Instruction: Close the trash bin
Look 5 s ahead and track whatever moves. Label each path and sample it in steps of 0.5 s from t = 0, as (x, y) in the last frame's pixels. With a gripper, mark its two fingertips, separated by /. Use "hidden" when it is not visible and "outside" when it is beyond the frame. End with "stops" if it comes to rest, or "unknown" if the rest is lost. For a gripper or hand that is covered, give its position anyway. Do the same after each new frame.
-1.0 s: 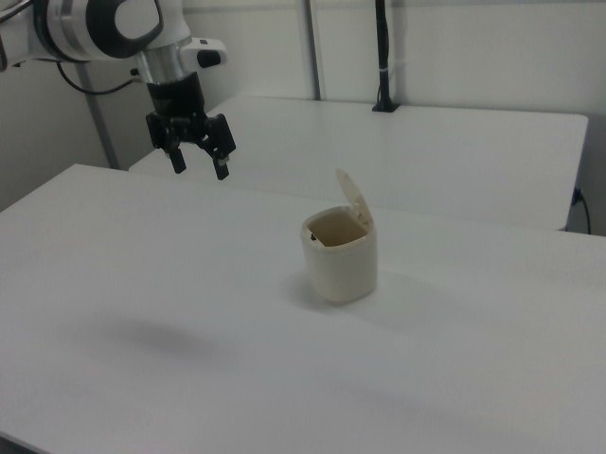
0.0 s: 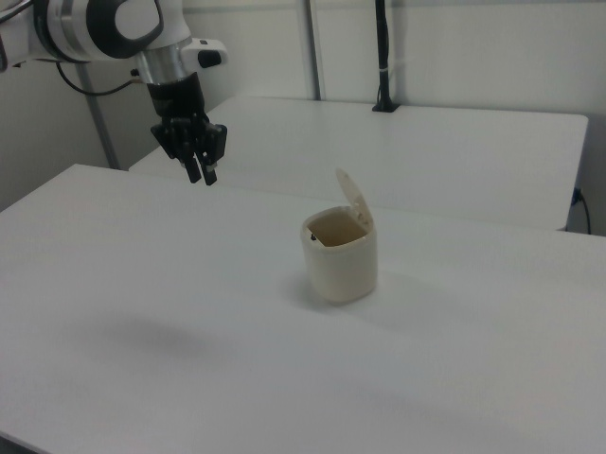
cream trash bin lid: (355, 200) (355, 200) (355, 200) (355, 200) (355, 200) (350, 205) (343, 212) (339, 224) (337, 226) stops
gripper: (214, 182)/(198, 180) (206, 184)/(206, 184) (255, 181)/(255, 181) (333, 164)/(333, 164) (373, 161)/(373, 161) (365, 173)/(365, 173) (343, 203)/(343, 203) (328, 227)/(328, 227) (327, 230)/(327, 230) (327, 231)/(326, 231) (305, 221)/(304, 220)

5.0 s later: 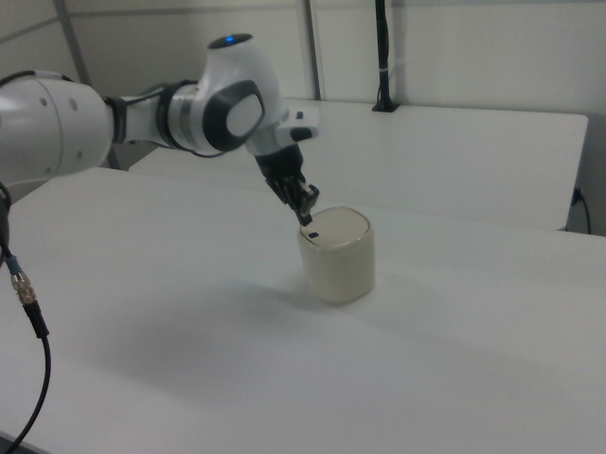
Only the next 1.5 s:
gripper: (309, 224)/(308, 223) (240, 197)/(239, 196) (201, 187)/(197, 187) (208, 186)/(184, 184)

